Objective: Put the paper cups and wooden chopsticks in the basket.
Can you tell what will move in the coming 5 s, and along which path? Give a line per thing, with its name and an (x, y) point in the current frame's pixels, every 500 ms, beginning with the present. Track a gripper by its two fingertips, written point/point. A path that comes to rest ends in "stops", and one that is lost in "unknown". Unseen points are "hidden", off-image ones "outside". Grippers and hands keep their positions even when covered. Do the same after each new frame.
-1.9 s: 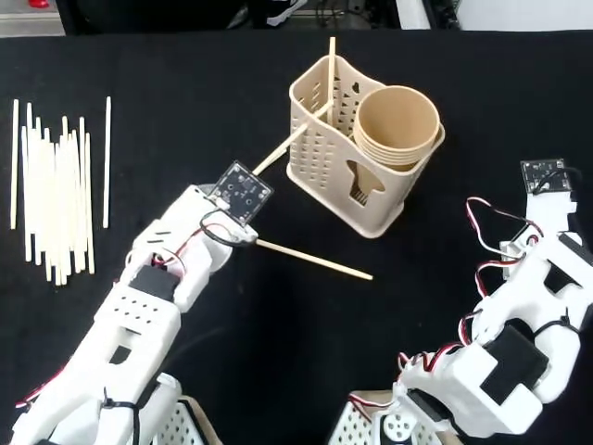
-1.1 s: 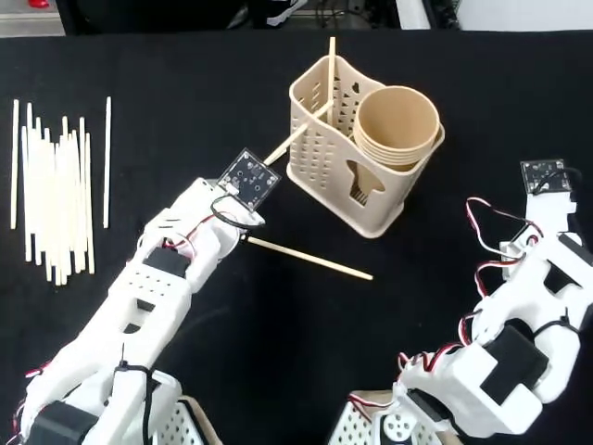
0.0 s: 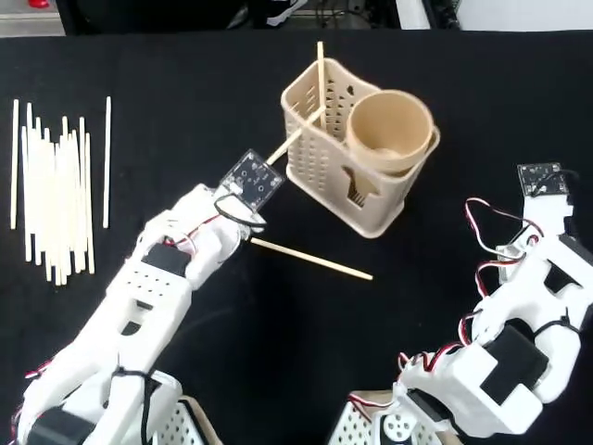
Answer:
wooden chopstick: (267, 164) (257, 181) (261, 170) (279, 119) (298, 68) (320, 53) (330, 62) (324, 92) (321, 108) (324, 106) (326, 105)
left gripper: (230, 195)/(235, 199) (219, 203)/(224, 209) (232, 180)/(238, 185) (261, 123)/(268, 126) (290, 66)/(298, 66) (316, 47)/(324, 47) (326, 60)/(334, 61) (324, 73)/(337, 75) (287, 113)/(306, 119) (229, 174)/(250, 184) (184, 217)/(207, 230)
right gripper: (519, 258)/(530, 261) (521, 254)/(532, 257) (520, 254)/(531, 257) (520, 254)/(531, 257) (519, 254)/(530, 257) (519, 254)/(530, 257) (519, 254)/(530, 257) (519, 253)/(531, 256) (524, 255)/(535, 258) (530, 257)/(541, 261) (535, 260)/(546, 264)

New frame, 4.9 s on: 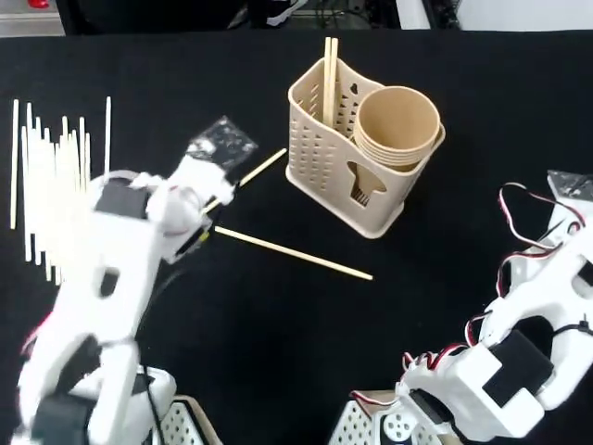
wooden chopstick: (226, 195) (226, 195) (223, 191) (180, 130) (146, 90) (219, 61) (305, 49) (328, 79) (334, 99) stops
left gripper: (182, 222)/(205, 235) (196, 193)/(215, 209) (206, 189)/(217, 198) (168, 145)/(177, 150) (139, 104)/(149, 105) (213, 58)/(227, 59) (301, 46)/(312, 48) (320, 68)/(345, 72) (298, 85)/(329, 90) (282, 155)/(300, 174) (271, 239)/(270, 274)
right gripper: (536, 260)/(547, 263) (532, 263)/(544, 266) (531, 264)/(542, 268) (531, 264)/(542, 268) (523, 272)/(534, 275) (506, 285)/(517, 287) (498, 290)/(509, 291) (497, 290)/(508, 292) (500, 287)/(511, 289) stops

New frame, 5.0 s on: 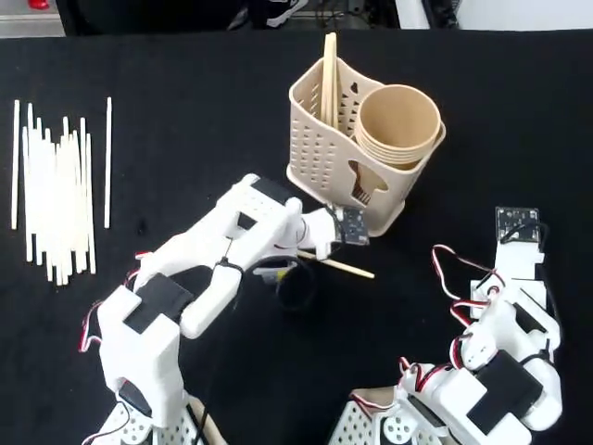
wooden chopstick: (293, 253) (294, 253) (294, 252) (291, 252) (246, 222) (232, 120) (297, 45) (316, 54) (342, 106) stops
left gripper: (271, 239)/(270, 274) (272, 241)/(271, 265) (274, 242)/(273, 256) (272, 246)/(272, 256) (240, 217)/(243, 227) (228, 114)/(240, 117) (291, 36)/(302, 37) (310, 49)/(335, 53) (243, 80)/(282, 81) (79, 146)/(115, 148) (96, 245)/(128, 245)
right gripper: (501, 286)/(512, 287) (501, 286)/(512, 287) (501, 286)/(512, 287) (501, 286)/(512, 287) (501, 286)/(512, 287) (501, 286)/(512, 287) (501, 286)/(512, 287) (501, 286)/(512, 287) (511, 279)/(522, 281) (535, 262)/(546, 266) (552, 194)/(568, 200)

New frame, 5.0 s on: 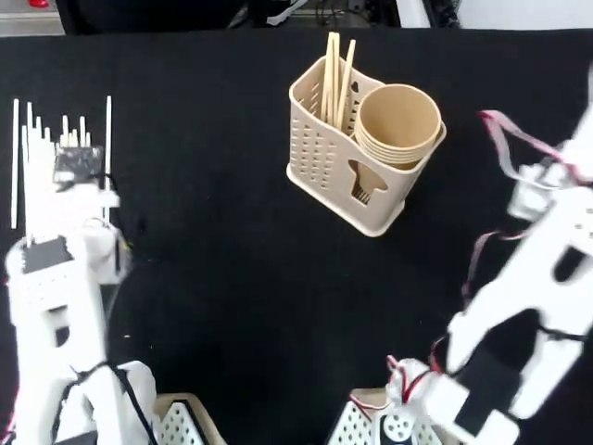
beige perforated basket: (361, 149) (361, 149) (361, 149) (362, 147) (337, 155) (276, 161) (252, 205) (240, 214) stops
stack of paper cups: (396, 131) (396, 131) (396, 131) (397, 129) (383, 137) (320, 144) (290, 176) (277, 181) stops
wooden chopstick: (332, 105) (332, 105) (332, 105) (333, 103) (296, 127) (217, 166) (196, 223) (188, 233) stops
wooden chopstick: (324, 104) (324, 104) (324, 104) (326, 102) (294, 129) (215, 166) (196, 213) (188, 197) stops
wooden chopstick: (335, 102) (335, 102) (335, 102) (336, 100) (302, 123) (218, 156) (198, 205) (195, 196) stops
wooden chopstick: (342, 106) (342, 106) (342, 106) (343, 104) (310, 123) (220, 158) (197, 214) (188, 230) stops
wooden chopstick: (65, 206) (65, 206) (65, 206) (65, 206) (65, 206) (65, 206) (65, 206) hidden hidden (60, 195) (37, 151)
wooden chopstick: (107, 162) (107, 162) (107, 162) (107, 162) (107, 162) (107, 162) (107, 162) (107, 162) (98, 159) (73, 155) (44, 126)
wooden chopstick: (76, 201) (76, 201) (76, 201) (76, 201) (76, 201) (76, 201) (76, 201) (76, 201) (75, 201) (65, 191) (41, 152)
wooden chopstick: (69, 204) (69, 204) (69, 204) (69, 204) (69, 204) (69, 204) (69, 204) (69, 204) (69, 204) (62, 194) (39, 153)
left gripper: (96, 245)/(128, 245) (132, 276)/(159, 276) (132, 278)/(161, 279) (132, 278)/(161, 279) (132, 278)/(161, 279) (89, 266)/(121, 263) (60, 224)/(98, 221) (58, 184)/(99, 179) (63, 171)/(99, 166) (63, 158)/(80, 156) (35, 123)/(52, 120)
right gripper: (552, 194)/(568, 200) (450, 145)/(476, 161) (423, 131)/(450, 148) (418, 136)/(439, 148) (411, 142)/(423, 146) (357, 146)/(369, 147) (327, 174)/(339, 172) (312, 174)/(328, 172) (324, 163)/(350, 158) (369, 175)/(397, 170) (387, 169)/(414, 166)

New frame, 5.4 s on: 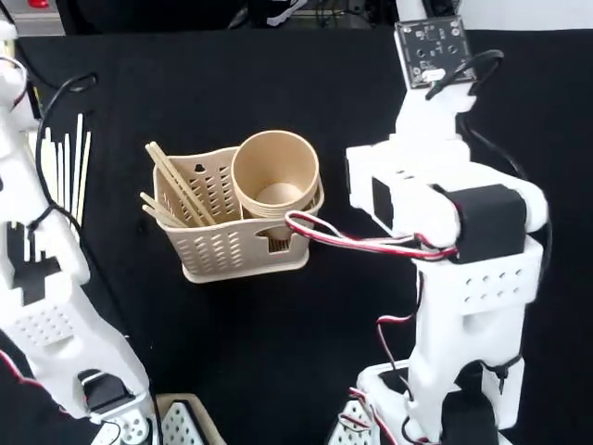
wooden chopstick: (19, 116) (17, 111) (20, 115) (25, 116) (18, 123) (6, 141) (4, 148) (31, 138) (113, 113) (167, 169) (192, 195)
wooden chopstick: (20, 102) (30, 139) (40, 156) (49, 181) hidden (144, 280) stops
wooden chopstick: (22, 121) (26, 134) (34, 148) (42, 167) (43, 184) (74, 231) (102, 241) stops
wooden chopstick: (20, 121) (24, 134) (31, 146) (38, 163) (39, 183) (73, 244) (98, 278) stops
left gripper: (13, 95)/(30, 91) (9, 87)/(26, 83) (11, 90)/(27, 86) (18, 108)/(32, 104) (14, 126)/(27, 121) (8, 148)/(19, 142) (16, 163)/(29, 156) (57, 160)/(72, 149) (145, 158)/(159, 157) (143, 157)/(160, 156) (107, 174)/(129, 171)
right gripper: (400, 165)/(428, 163) (399, 167)/(427, 165) (399, 167)/(427, 165) (397, 169)/(425, 167) (396, 170)/(423, 168) (393, 171)/(421, 169) (395, 173)/(423, 172) (415, 181)/(443, 182) (452, 199)/(478, 206) (452, 199)/(478, 206) (456, 203)/(481, 210)

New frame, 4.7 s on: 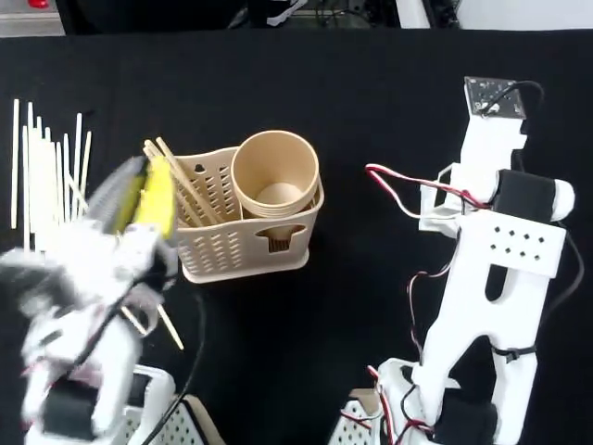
wooden chopstick: hidden (187, 231) (187, 231) (187, 231) (187, 230) (186, 228) (185, 223) (184, 218) stops
wooden chopstick: (186, 226) (186, 226) (186, 226) (186, 226) (186, 225) (186, 220) (185, 215) (184, 209) stops
wooden chopstick: (104, 240) (104, 240) (102, 239) (95, 232) (62, 204) (28, 175) (100, 179) (172, 182) (195, 220) (197, 225) (197, 225)
wooden chopstick: (98, 278) (98, 278) (98, 278) (97, 279) hidden (80, 294) stops
left gripper: (142, 157)/(160, 156) (77, 190)/(103, 184) (73, 215)/(94, 210) (88, 227)/(98, 224) (55, 197)/(63, 192) (20, 164)/(22, 156) (94, 169)/(105, 163) (168, 174)/(188, 170) (66, 202)/(110, 186) (39, 272)/(69, 260) (54, 279)/(78, 268)
right gripper: (452, 199)/(478, 206) (459, 206)/(484, 213) (456, 225)/(480, 232) (444, 244)/(467, 251) (444, 246)/(466, 252) (443, 247)/(465, 254) (439, 254)/(461, 260) (436, 261)/(457, 266) (435, 261)/(457, 267) (431, 268)/(453, 273) (426, 277)/(447, 282)

